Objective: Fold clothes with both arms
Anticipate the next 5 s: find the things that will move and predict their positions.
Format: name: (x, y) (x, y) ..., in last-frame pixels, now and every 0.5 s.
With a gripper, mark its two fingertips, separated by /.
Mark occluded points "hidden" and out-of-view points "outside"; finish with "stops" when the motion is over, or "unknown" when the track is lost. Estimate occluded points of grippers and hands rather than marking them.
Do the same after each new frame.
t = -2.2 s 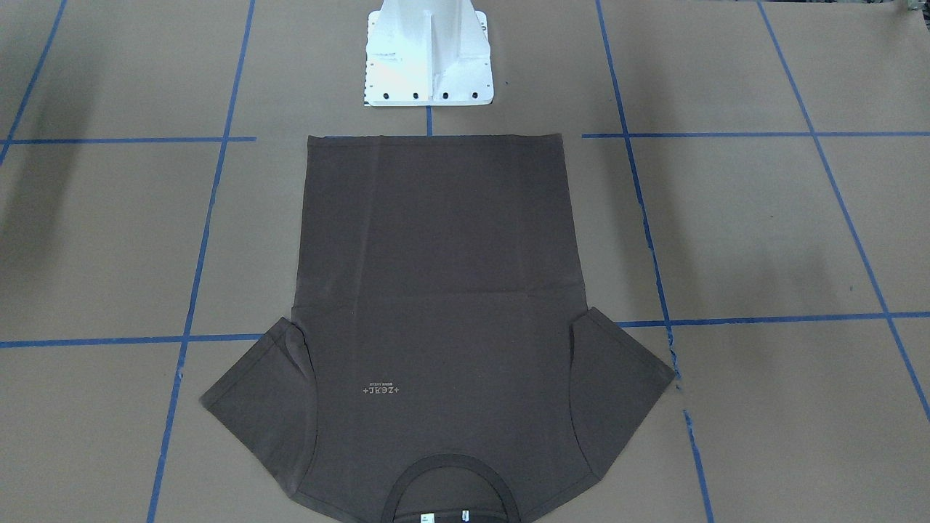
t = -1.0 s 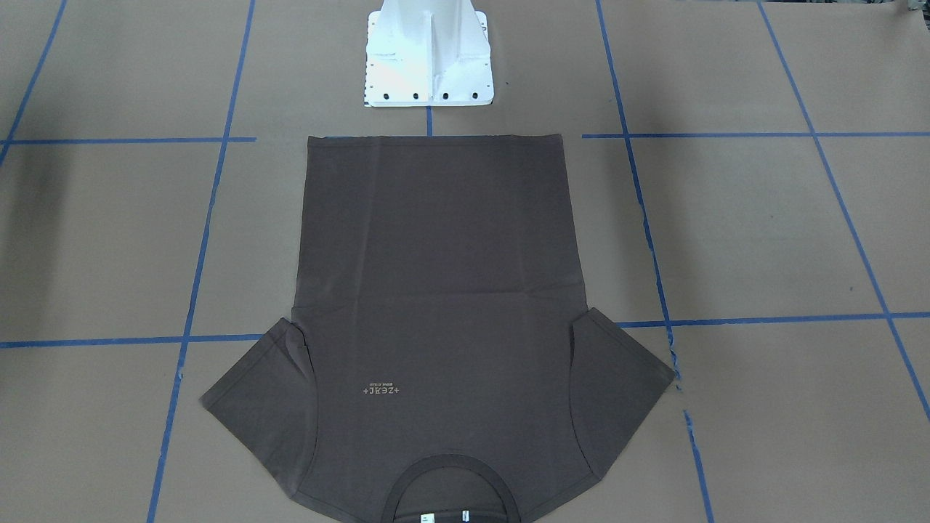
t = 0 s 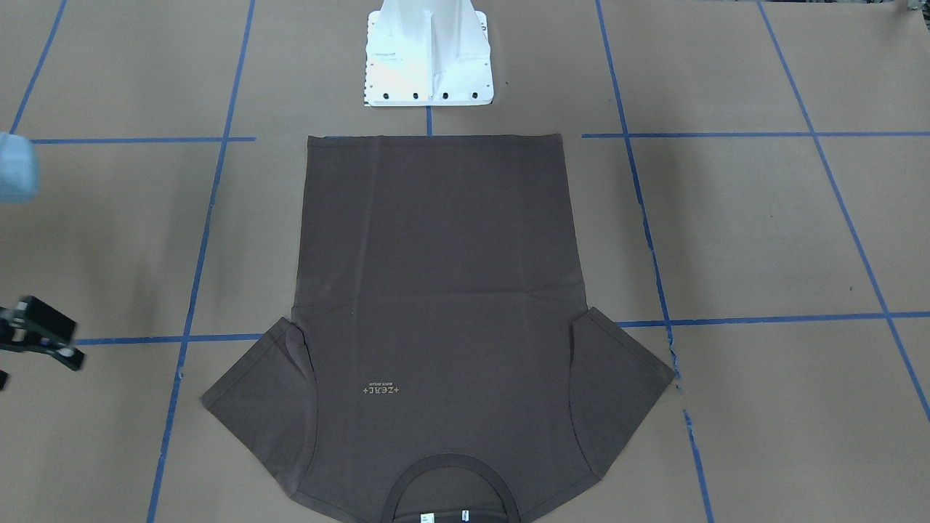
robot's right gripper: (77, 365)/(6, 384) (216, 403)/(156, 412) (242, 400)/(188, 407) (241, 399)/(193, 405) (239, 399)/(192, 404) (236, 398)/(194, 402) (227, 402)/(209, 403) (232, 404)/(231, 404) (268, 407)/(267, 407) (340, 392)/(338, 391) (368, 390)/(336, 389)

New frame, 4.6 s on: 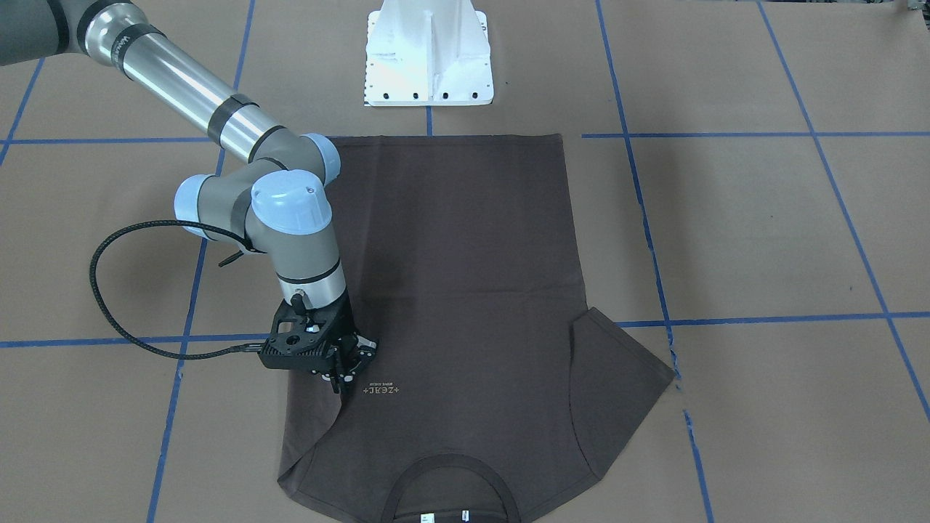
robot's left gripper: outside outside outside/(909, 221) (816, 318)/(762, 298) (731, 372)/(705, 369) (693, 378)/(668, 377) (682, 376)/(658, 376) (675, 373)/(652, 373) (665, 373)/(657, 373) (642, 376)/(641, 376) (591, 376)/(590, 376)
robot's right gripper: (346, 390)/(341, 390) (369, 391)/(333, 390) (292, 393)/(225, 400) (91, 378)/(16, 401) (7, 360)/outside stops

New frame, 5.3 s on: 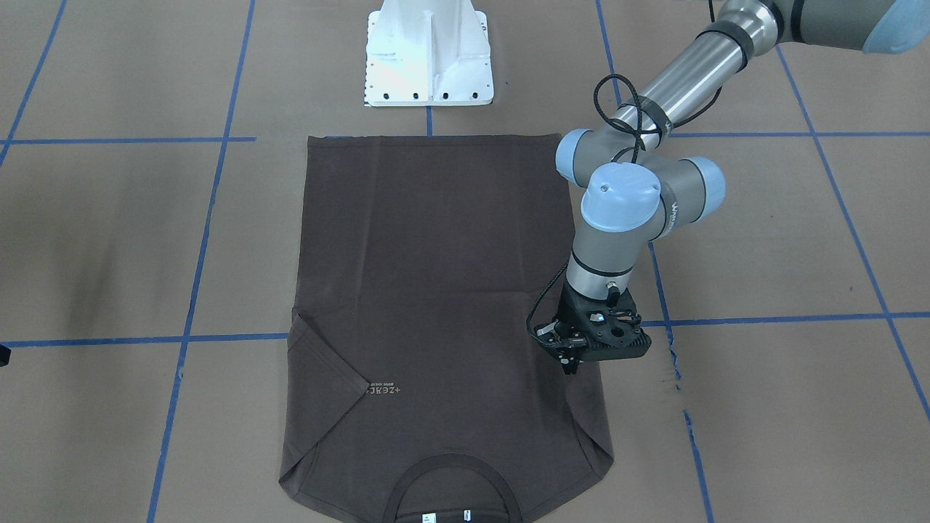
robot's left gripper: (570, 369)/(569, 369) (572, 365)/(555, 366) (576, 330)/(521, 325) (561, 257)/(510, 245) (561, 182)/(516, 172) (570, 145)/(531, 141) (570, 143)/(545, 142) (570, 145)/(546, 145) (565, 145)/(547, 144) (553, 141)/(548, 141) (548, 139)/(547, 139)
robot's right gripper: (5, 361)/outside (7, 360)/outside (86, 335)/(17, 352) (221, 239)/(165, 245) (289, 172)/(242, 173) (316, 145)/(272, 146) stops

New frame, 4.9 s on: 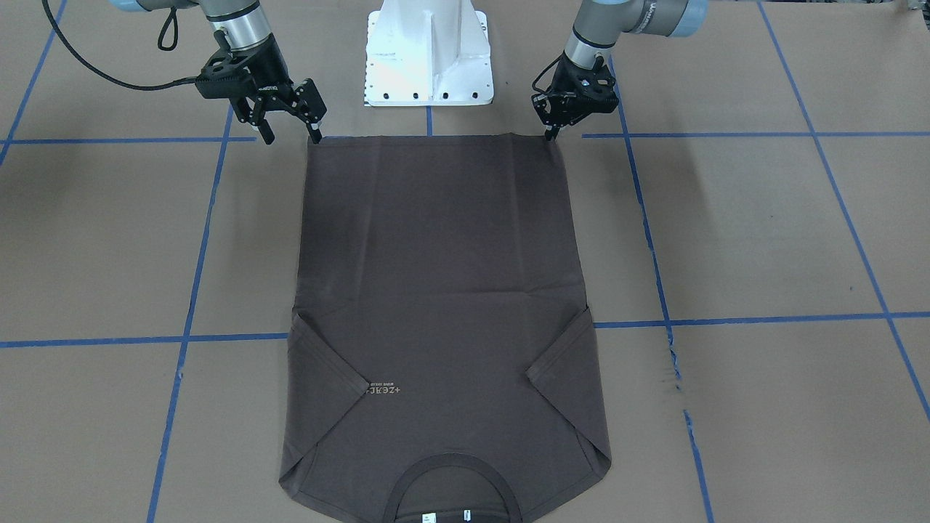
dark brown T-shirt: (443, 336) (443, 336) (443, 336) (443, 336) (443, 336) (443, 336) (443, 327) (442, 281) (446, 244) (449, 231) (450, 253)
robot's left gripper: (549, 140)/(548, 140) (544, 139)/(543, 139) (543, 142)/(542, 142) (541, 144)/(540, 144) (542, 146)/(542, 146) (544, 147)/(543, 147) (543, 140)/(542, 140) (556, 63)/(555, 63) (563, 14)/(562, 14) (567, 110)/(566, 110) (598, 204)/(596, 204)
robot's right gripper: (317, 143)/(274, 144) (314, 146)/(287, 144) (317, 145)/(291, 142) (318, 144)/(294, 142) (319, 141)/(299, 138) (314, 138)/(314, 138) (315, 134)/(315, 134) (308, 63)/(308, 63) (304, 22)/(304, 22) (301, 87)/(301, 87) (301, 200)/(301, 200)

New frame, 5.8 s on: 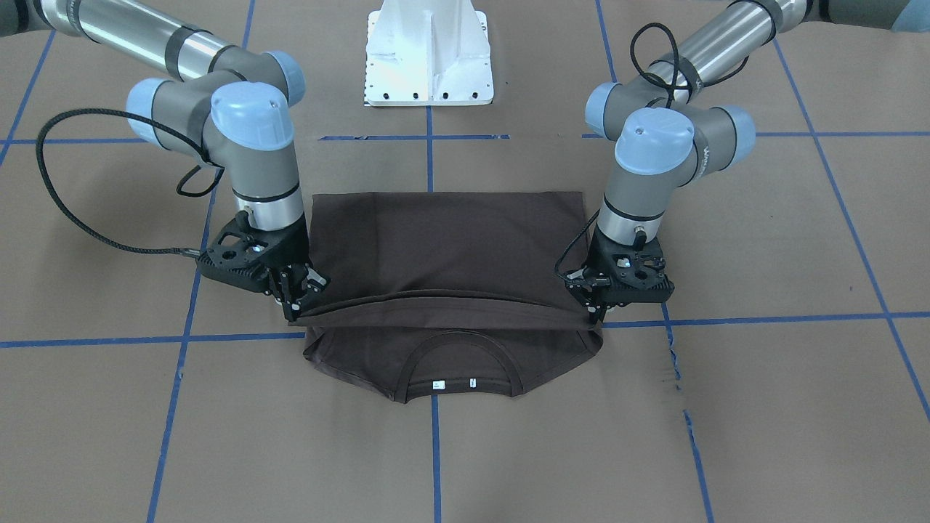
robot's left gripper: (595, 319)/(595, 319) (601, 324)/(600, 324) (604, 326)/(603, 326) (614, 331)/(611, 331) (641, 330)/(592, 321) (653, 281)/(601, 270) (616, 236)/(588, 232) (595, 223)/(571, 221) (592, 218)/(569, 216) (590, 216)/(568, 214) (579, 216)/(578, 216)
robot's right gripper: (293, 315)/(293, 315) (293, 332)/(293, 332) (288, 336)/(288, 336) (290, 341)/(289, 341) (299, 344)/(262, 337) (293, 340)/(234, 333) stops

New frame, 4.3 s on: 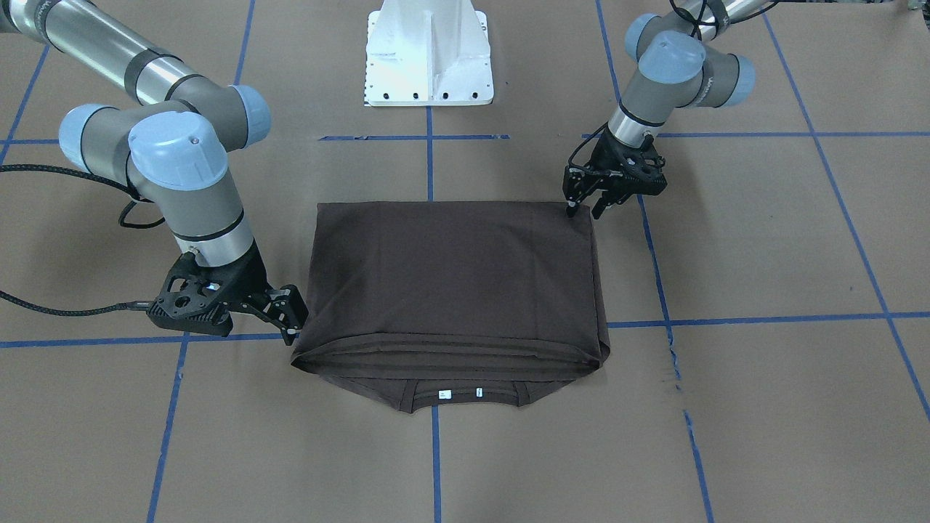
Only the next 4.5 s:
dark brown T-shirt: (453, 299) (453, 299) (463, 307) (492, 329) (526, 359) (544, 370) (559, 376) stops
robot's left gripper: (592, 217)/(569, 215) (583, 215)/(572, 214) (584, 220)/(583, 219) (646, 288)/(645, 288) (683, 407)/(682, 407) (706, 446)/(705, 446) (741, 446)/(726, 444) (777, 435)/(714, 424) stops
robot's right gripper: (290, 341)/(231, 334) (290, 341)/(231, 334) (290, 341)/(231, 334) (289, 341)/(231, 334) (293, 339)/(235, 333) (300, 335)/(242, 329) (322, 325)/(265, 320) (386, 331)/(332, 322) (428, 339)/(387, 330) (437, 326)/(404, 320)

